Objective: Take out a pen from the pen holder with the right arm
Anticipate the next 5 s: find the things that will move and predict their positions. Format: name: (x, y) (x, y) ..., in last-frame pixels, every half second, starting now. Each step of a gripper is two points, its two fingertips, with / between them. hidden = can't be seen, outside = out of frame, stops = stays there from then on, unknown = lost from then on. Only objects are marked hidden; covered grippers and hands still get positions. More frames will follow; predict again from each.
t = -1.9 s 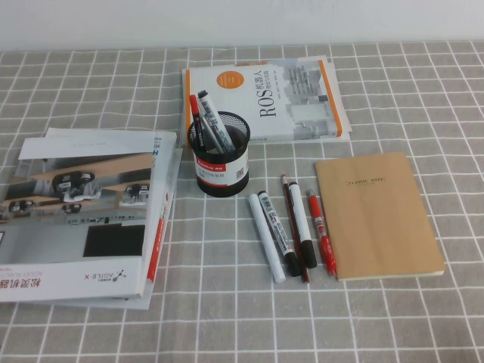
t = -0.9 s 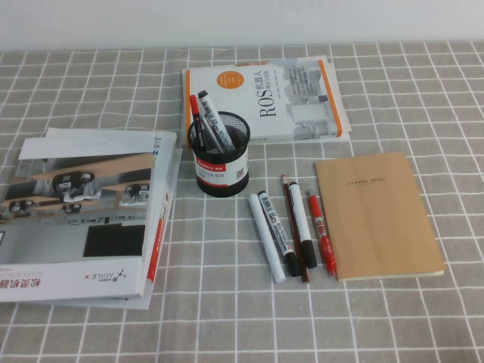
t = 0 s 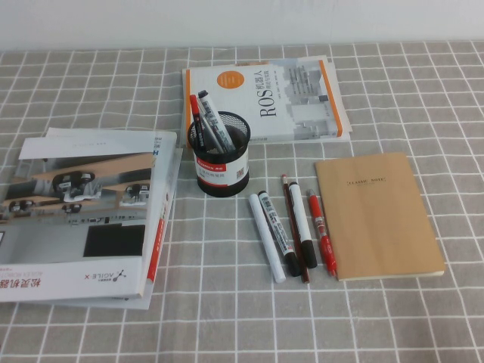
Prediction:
black mesh pen holder: (220, 154) (220, 154) (220, 154) (220, 154) (220, 154) (220, 154) (218, 154) (214, 154) stops
black robot gripper: outside outside (428, 222)/(427, 207) (321, 208)/(324, 187) (209, 182)/(219, 158) (195, 153)/(216, 137) (187, 134)/(212, 125) (188, 133)/(206, 126) (189, 131)/(201, 127) (189, 129)/(198, 126) (185, 116)/(194, 113)

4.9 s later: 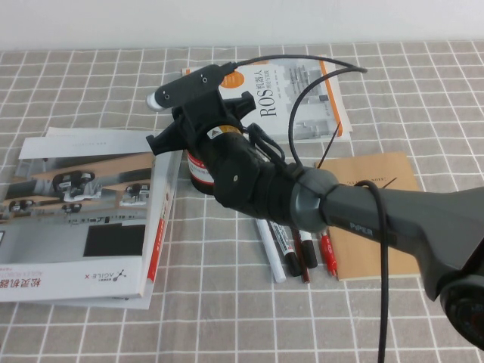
black pen with red cap: hidden hidden (186, 92) (246, 211) (262, 259) (255, 259) (258, 256) (262, 253) stops
black robot gripper: (188, 124)/(197, 120) (175, 86)/(184, 82) (174, 76)/(184, 72) (223, 179)/(233, 175) (239, 223)/(248, 219) (235, 217)/(249, 215) (235, 196)/(260, 196) (236, 176)/(271, 178) (302, 198)/(325, 185) (434, 276)/(425, 243) (473, 313)/(464, 295)

